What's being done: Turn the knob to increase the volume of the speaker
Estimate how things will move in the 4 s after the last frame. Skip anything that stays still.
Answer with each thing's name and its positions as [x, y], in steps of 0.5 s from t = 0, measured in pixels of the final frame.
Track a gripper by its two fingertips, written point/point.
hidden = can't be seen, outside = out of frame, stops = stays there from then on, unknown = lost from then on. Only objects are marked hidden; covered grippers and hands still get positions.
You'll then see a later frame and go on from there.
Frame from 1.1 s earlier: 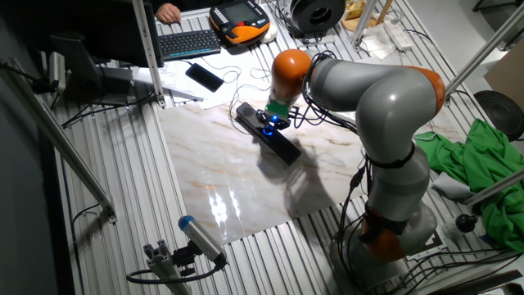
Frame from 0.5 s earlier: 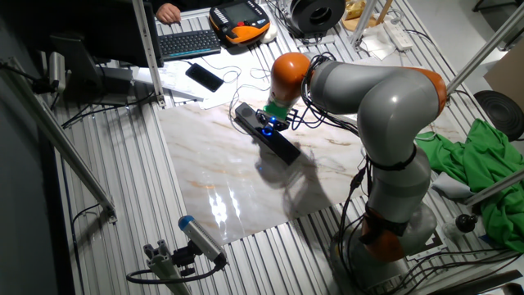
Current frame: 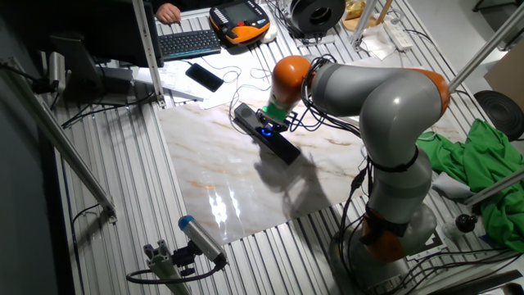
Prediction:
gripper: [263, 130]/[268, 133] [263, 129]/[268, 133] [262, 129]/[268, 133] [263, 129]/[267, 133] [262, 129]/[268, 134] [262, 126]/[270, 132] [264, 125]/[271, 128] [269, 125]/[269, 125] [270, 121]/[270, 121]

